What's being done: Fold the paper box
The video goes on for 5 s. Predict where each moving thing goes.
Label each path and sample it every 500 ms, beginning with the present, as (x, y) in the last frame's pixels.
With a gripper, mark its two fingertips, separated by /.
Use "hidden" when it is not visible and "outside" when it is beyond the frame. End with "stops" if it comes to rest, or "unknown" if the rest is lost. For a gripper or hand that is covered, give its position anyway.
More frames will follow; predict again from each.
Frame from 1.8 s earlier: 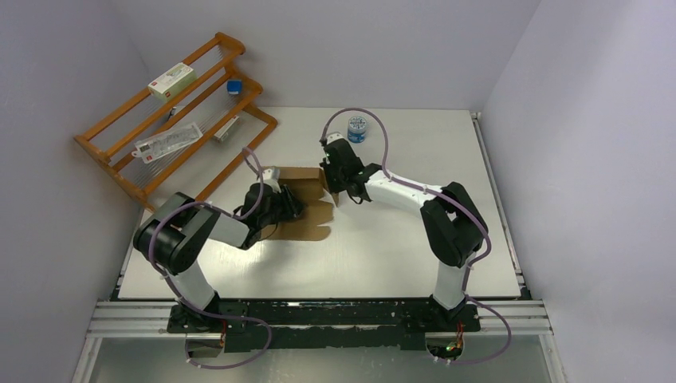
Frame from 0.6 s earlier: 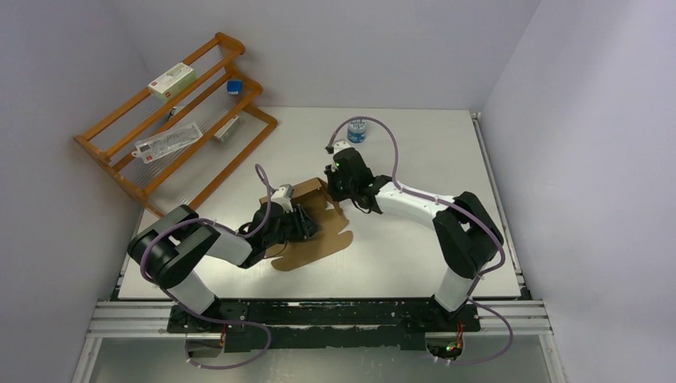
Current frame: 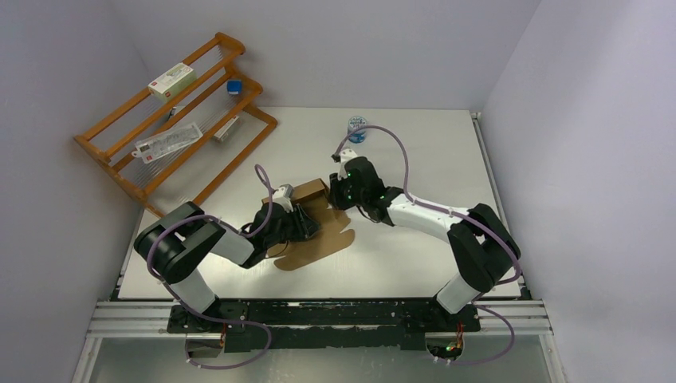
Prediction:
brown cardboard box: (307, 224) (307, 224) (307, 224) (301, 227) (297, 230) stops
robot's left gripper: (315, 226)/(321, 226) (315, 226)/(321, 226) (316, 226)/(321, 226) (314, 227)/(320, 226) (311, 229)/(321, 230) (291, 182)/(309, 182) (277, 179)/(296, 178) (284, 188)/(300, 188) stops
robot's right gripper: (329, 198)/(333, 197) (319, 204)/(327, 200) (322, 203)/(329, 197) (320, 210)/(326, 204) (320, 211)/(326, 205) (320, 211)/(325, 205) (319, 211)/(325, 205) (318, 213)/(323, 207) (306, 220)/(311, 213) (308, 219)/(313, 211) (328, 195)/(336, 186)

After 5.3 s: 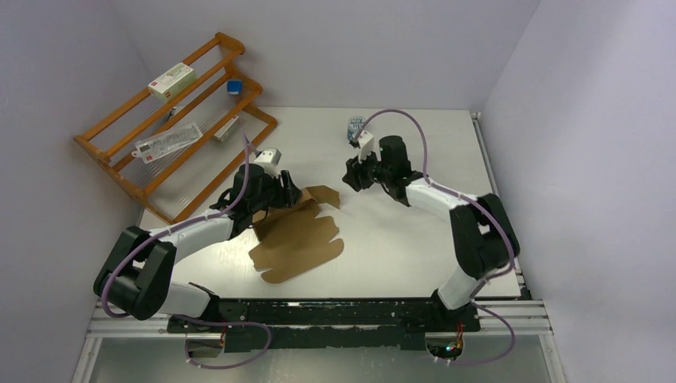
brown cardboard box: (296, 234) (296, 234) (295, 235) (295, 236) (298, 238) (300, 239) (301, 241) (302, 239) (304, 236) (305, 237) (308, 243)
robot's left gripper: (287, 190)/(301, 192) (287, 190)/(301, 192) (287, 191)/(301, 193) (289, 192)/(303, 194) (291, 193)/(304, 195) (294, 195)/(307, 197) (297, 197)/(309, 199) (301, 197)/(313, 198) (304, 194)/(315, 195) (307, 194)/(317, 194) (309, 200)/(319, 199)
robot's right gripper: (343, 179)/(351, 171) (329, 196)/(333, 186) (322, 213)/(325, 202) (314, 219)/(317, 208) (312, 215)/(315, 208) (307, 209)/(311, 203) (306, 207)/(309, 203) (310, 204)/(312, 202) (314, 200)/(315, 199) stops

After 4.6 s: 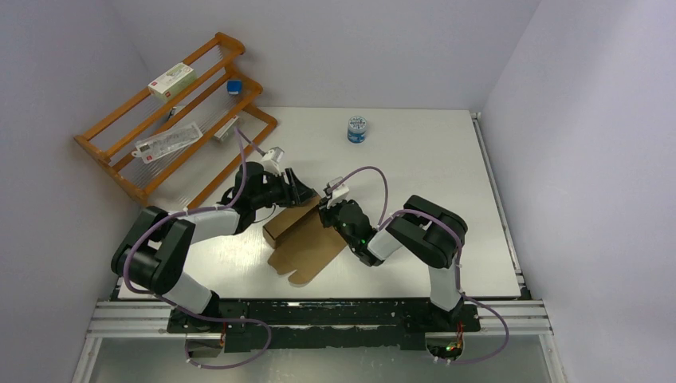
robot's left gripper: (306, 195)/(316, 194) (309, 200)/(319, 199) (307, 202)/(317, 200) (309, 204)/(317, 203) (303, 202)/(312, 202) (298, 200)/(311, 200) (291, 188)/(311, 190) (285, 199)/(305, 203) (288, 205)/(307, 209) (290, 203)/(309, 208) (286, 205)/(309, 214)
robot's right gripper: (316, 201)/(319, 199) (312, 202)/(317, 199) (318, 202)/(320, 200) (321, 202)/(323, 201) (317, 206)/(325, 202) (322, 210)/(334, 204) (329, 211)/(348, 204) (318, 191)/(332, 188) (323, 201)/(328, 200) (323, 199)/(330, 197) (332, 197)/(348, 192)

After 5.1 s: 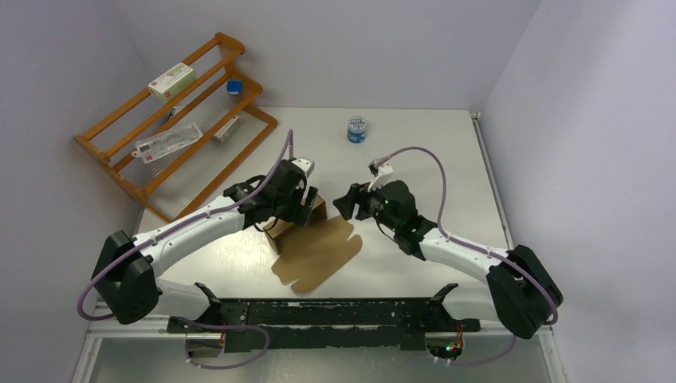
brown cardboard box: (311, 242) (311, 242) (311, 242) (308, 242) (309, 234) (320, 213) (325, 202) (318, 209) (310, 212) (296, 212) (303, 210)
robot's left gripper: (285, 207)/(309, 216) (283, 205)/(309, 215) (261, 204)/(288, 207) (263, 211)/(288, 212) (267, 212)/(291, 212) (282, 218)/(303, 218) (293, 227)/(311, 225) (270, 230)/(292, 226) (266, 229)/(285, 225) (277, 232)/(288, 228) (289, 231)/(302, 227)
robot's right gripper: (335, 200)/(351, 196) (347, 226)/(366, 225) (346, 222)/(362, 223) (342, 224)/(348, 225) (344, 208)/(344, 208) (348, 166)/(348, 166) (336, 153)/(337, 153) (316, 161)/(324, 157) (331, 162)/(347, 156) (340, 174)/(358, 171) (333, 180)/(349, 176)

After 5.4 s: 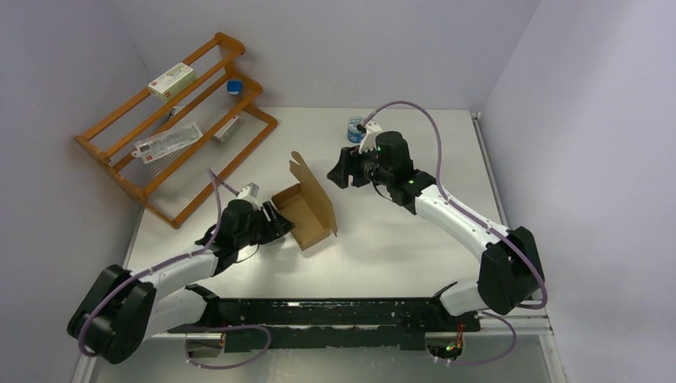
brown cardboard box: (306, 208) (305, 209) (305, 210) (305, 208) (305, 206) (310, 204) (311, 206) (311, 206) (311, 205) (312, 204) (283, 204)
robot's left gripper: (282, 229)/(294, 224) (278, 212)/(289, 207) (262, 207)/(269, 203) (265, 207)/(269, 204) (273, 199)/(277, 197) (275, 198)/(281, 196) (268, 209)/(279, 205) (282, 240)/(292, 239) (289, 239)/(299, 238) (294, 239)/(303, 238) (311, 240)/(320, 239)
robot's right gripper: (329, 175)/(345, 170) (331, 165)/(346, 160) (328, 181)/(336, 179) (314, 189)/(320, 187) (307, 189)/(312, 187) (308, 185)/(314, 183) (327, 190)/(337, 187) (339, 215)/(350, 212) (330, 223)/(340, 219) (331, 221)/(341, 218) (333, 200)/(344, 195)

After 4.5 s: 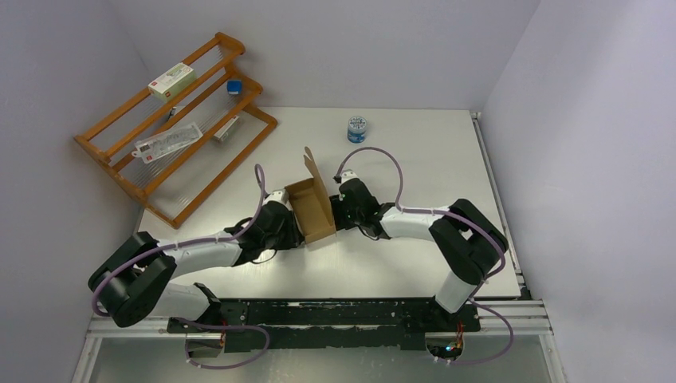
brown cardboard box: (312, 204) (281, 204) (280, 205) (281, 206) (281, 206) (292, 196) (305, 190) (311, 189) stops
robot's left gripper: (294, 239)/(303, 238) (312, 239)/(320, 239) (307, 227)/(320, 227) (251, 194)/(275, 193) (219, 189)/(246, 189) (217, 186)/(243, 186) (238, 169)/(261, 173) (253, 158)/(271, 170) (263, 161)/(275, 176) (270, 168)/(277, 179) (276, 174)/(277, 177)
robot's right gripper: (331, 221)/(342, 217) (336, 198)/(347, 193) (344, 172)/(361, 163) (324, 189)/(337, 173) (310, 192)/(318, 176) (318, 185)/(319, 182) (344, 177)/(344, 177) (350, 179)/(350, 175) (347, 178)/(348, 167) (344, 178)/(345, 171) (344, 177)/(344, 175)

